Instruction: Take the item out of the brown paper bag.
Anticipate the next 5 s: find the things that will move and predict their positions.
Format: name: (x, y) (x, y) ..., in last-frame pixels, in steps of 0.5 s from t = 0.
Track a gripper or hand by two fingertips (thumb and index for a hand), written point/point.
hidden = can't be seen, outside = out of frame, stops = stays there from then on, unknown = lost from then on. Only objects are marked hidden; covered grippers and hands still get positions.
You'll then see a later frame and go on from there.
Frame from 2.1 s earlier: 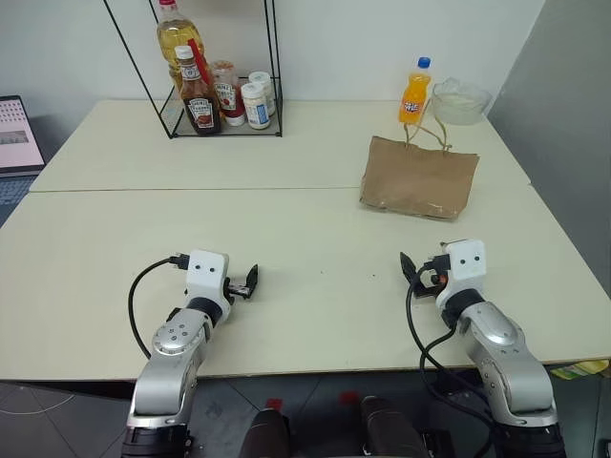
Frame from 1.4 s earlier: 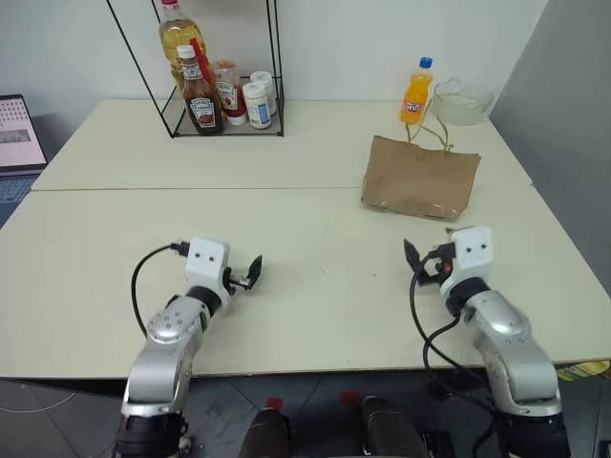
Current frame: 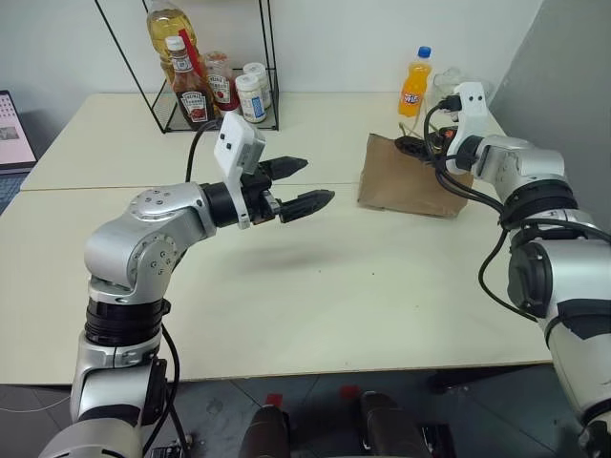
brown paper bag: (418, 177) (418, 177) (417, 176) (399, 175) (335, 184) (292, 211) (289, 206) stops
left gripper: (335, 194)/(308, 162) (332, 186)/(304, 157) (331, 188)/(303, 159) (325, 191)/(296, 164) (296, 209)/(264, 186) (279, 222)/(244, 202) (275, 221)/(238, 202) (281, 217)/(244, 198) (279, 215)/(243, 194) (265, 210)/(228, 191) (244, 196)/(207, 172)
right gripper: (394, 142)/(405, 136) (377, 138)/(382, 134) (389, 129)/(393, 126) (377, 127)/(382, 124) (316, 131)/(321, 128) (263, 160)/(267, 156) (260, 152)/(265, 149) (265, 149)/(270, 145) (260, 160)/(270, 151) (269, 184)/(291, 158) (317, 205)/(337, 173)

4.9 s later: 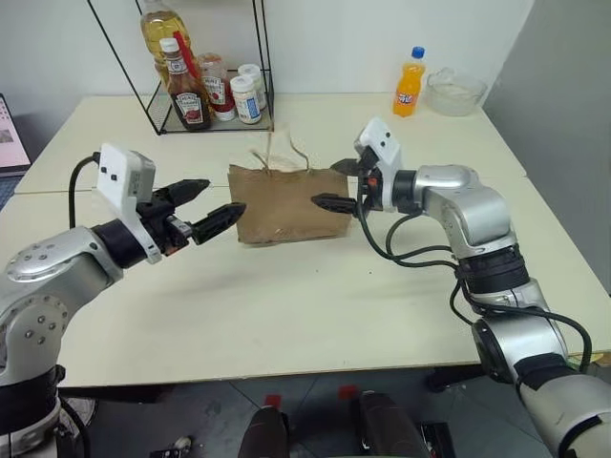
brown paper bag: (289, 202) (300, 201) (299, 201) (295, 221) (302, 273) (304, 275) (304, 273) (304, 272) (302, 267) (299, 259) (299, 253)
left gripper: (246, 205)/(210, 181) (233, 161)/(195, 136) (266, 141)/(232, 122) (270, 201)/(274, 165) (269, 284)/(280, 239) (282, 319)/(296, 269) (306, 313)/(311, 282) (309, 278)/(309, 273) (308, 264)/(307, 260) (307, 250)/(306, 247) (305, 232)/(304, 229)
right gripper: (311, 198)/(330, 167) (342, 229)/(364, 195) (355, 234)/(390, 209) (382, 221)/(419, 203) (385, 235)/(417, 213) (376, 277)/(397, 244) (380, 320)/(389, 278) (376, 349)/(371, 302) (352, 342)/(343, 306) (334, 332)/(327, 307) (326, 316)/(323, 301)
human hand: outside outside outside outside (4, 175)/(17, 172) (4, 182)/(17, 179) (2, 201)/(12, 197) outside outside outside outside

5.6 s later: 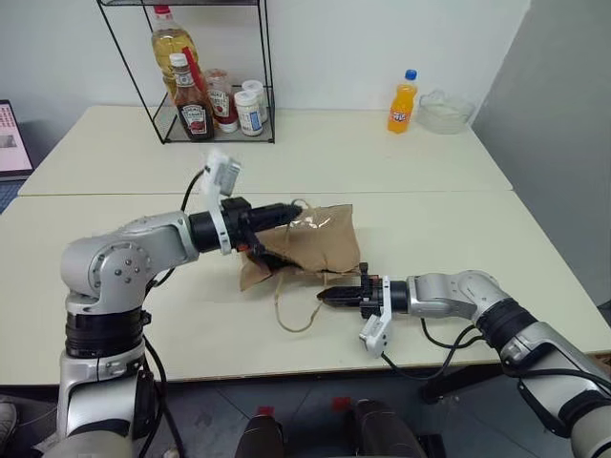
brown paper bag: (300, 246) (309, 246) (311, 248) (307, 248) (308, 246) (311, 241) (313, 240) (314, 244) (313, 240) (312, 235) (311, 229)
cola bottle with red label: hidden (308, 249) (312, 250) (310, 249) (313, 247) (312, 244) (313, 242) (314, 243) (315, 241) (331, 240) (387, 233)
left gripper: (303, 211)/(301, 207) (305, 181)/(303, 177) (305, 180)/(303, 177) (304, 178)/(302, 175) (305, 175)/(303, 171) (306, 174)/(304, 170) (308, 172)/(306, 168) (308, 169)/(306, 165) (306, 169)/(304, 166) (296, 168)/(294, 164) (298, 169)/(296, 165)
right gripper: (317, 298)/(318, 294) (332, 307)/(331, 295) (360, 316)/(360, 285) (348, 299)/(354, 269) (284, 261)/(288, 256) (291, 248)/(299, 238) (317, 255)/(329, 233) (310, 259)/(320, 232) (310, 258)/(318, 230) (335, 261)/(344, 227) (390, 261)/(403, 222)

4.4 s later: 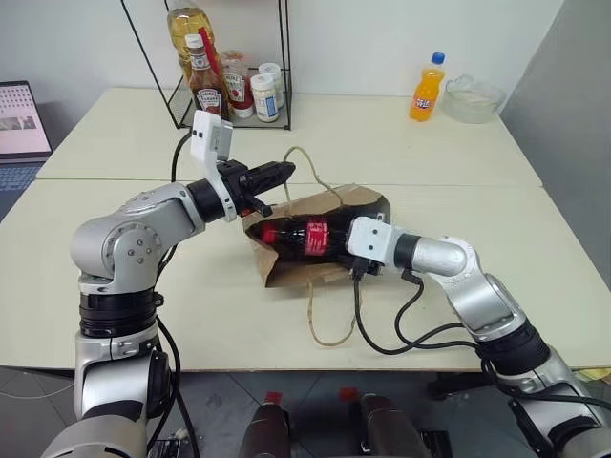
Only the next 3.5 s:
brown paper bag: (313, 237) (309, 229) (314, 230) (311, 231) (305, 219) (293, 206) stops
cola bottle with red label: (322, 238) (367, 247) (434, 218) (452, 252) stops
left gripper: (295, 168)/(293, 164) (298, 168)/(296, 164) (299, 170)/(297, 166) (301, 170)/(299, 166) (279, 150)/(276, 146) (276, 171)/(245, 156) (257, 233)/(217, 225) (249, 287)/(201, 284)
right gripper: (326, 258)/(334, 226) (373, 274)/(384, 232) (432, 247)/(450, 215) (453, 274)/(470, 246) (443, 248)/(465, 216) (408, 268)/(445, 251) (409, 271)/(451, 259) (416, 281)/(462, 276)

